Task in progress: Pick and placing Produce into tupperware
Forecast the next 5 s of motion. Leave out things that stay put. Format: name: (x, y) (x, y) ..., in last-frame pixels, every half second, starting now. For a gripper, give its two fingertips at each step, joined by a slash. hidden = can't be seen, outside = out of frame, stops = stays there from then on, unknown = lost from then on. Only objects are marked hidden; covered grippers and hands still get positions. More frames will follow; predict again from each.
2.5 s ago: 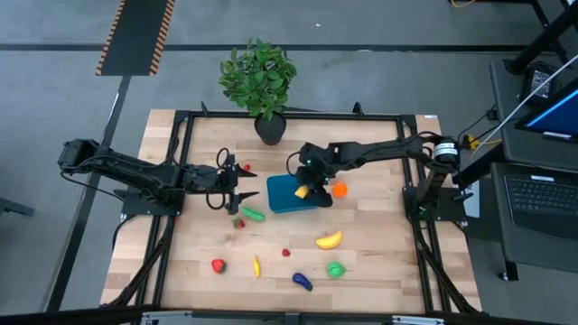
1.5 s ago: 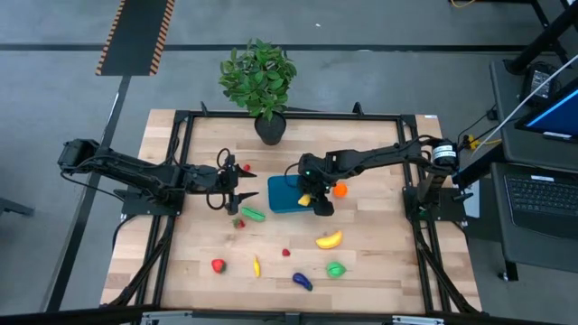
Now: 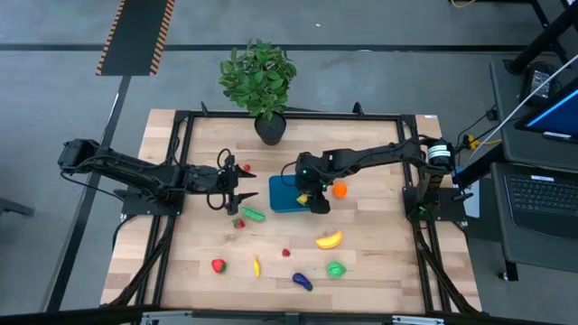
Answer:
robot's right gripper: (306, 204)/(304, 192) (304, 197)/(302, 184) (315, 191)/(312, 177) (337, 191)/(335, 176) (346, 183)/(345, 170) (346, 180)/(346, 168) (347, 181)/(349, 171) (345, 177)/(349, 165) (343, 188)/(347, 176) (340, 195)/(343, 182) (339, 198)/(342, 185)

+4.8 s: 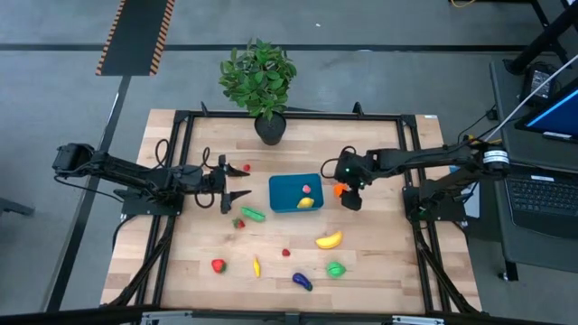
orange: (340, 190) (340, 190) (340, 190) (339, 190) (338, 189) (342, 182) (353, 172) (363, 172) (369, 176) (369, 177) (361, 179)
robot's right gripper: (340, 197)/(343, 184) (338, 199)/(340, 186) (337, 201)/(340, 188) (337, 200)/(340, 189) (337, 200)/(339, 189) (337, 191)/(339, 179) (350, 175)/(353, 161) (360, 178)/(362, 164) (366, 184)/(365, 169) (366, 187)/(364, 172) (357, 188)/(355, 174)

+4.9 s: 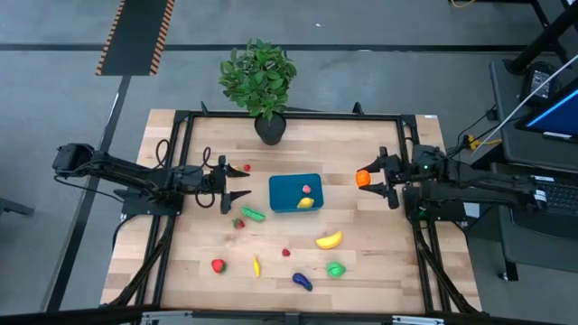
orange: (363, 179) (353, 180) (340, 180) (330, 180) (322, 180) (314, 181) (307, 181) (303, 182) (297, 182) (296, 184) (295, 188)
robot's right gripper: (359, 187)/(357, 174) (350, 189)/(348, 176) (339, 188)/(337, 175) (323, 189)/(320, 175) (319, 188)/(316, 175) (315, 190)/(312, 178) (308, 190)/(305, 178) (303, 192)/(300, 179) (298, 191)/(295, 179) (297, 193)/(295, 181) (297, 196)/(294, 184)

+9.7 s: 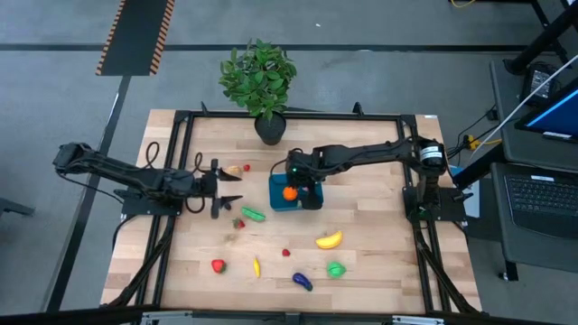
robot's left gripper: (242, 180)/(243, 196) (240, 182)/(241, 198) (240, 181)/(241, 197) (240, 179)/(241, 195) (232, 166)/(238, 180) (226, 168)/(232, 181) (228, 168)/(233, 181) (229, 165)/(232, 178) (231, 162)/(233, 175) (233, 168)/(235, 181) (235, 169)/(237, 180)
robot's right gripper: (301, 200)/(299, 182) (300, 199)/(298, 180) (322, 195)/(319, 174) (336, 197)/(333, 176) (336, 196)/(333, 176) (334, 189)/(335, 169) stops

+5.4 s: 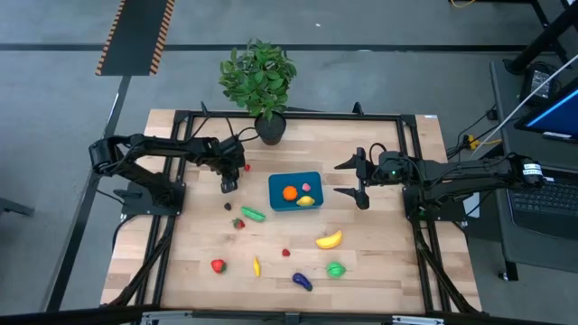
tan potato: (234, 172) (235, 172) (234, 164) (231, 171) (230, 184) (238, 176) (249, 168) (262, 167) (275, 175) (277, 182) (282, 186)
robot's left gripper: (235, 172)/(236, 179) (237, 172)/(239, 180) (237, 161)/(239, 170) (235, 165)/(236, 176) (238, 184)/(236, 194) (244, 171)/(244, 182) (254, 165)/(257, 174) (267, 165)/(270, 175) (277, 171)/(278, 181) (278, 177)/(278, 187) (285, 185)/(284, 195)

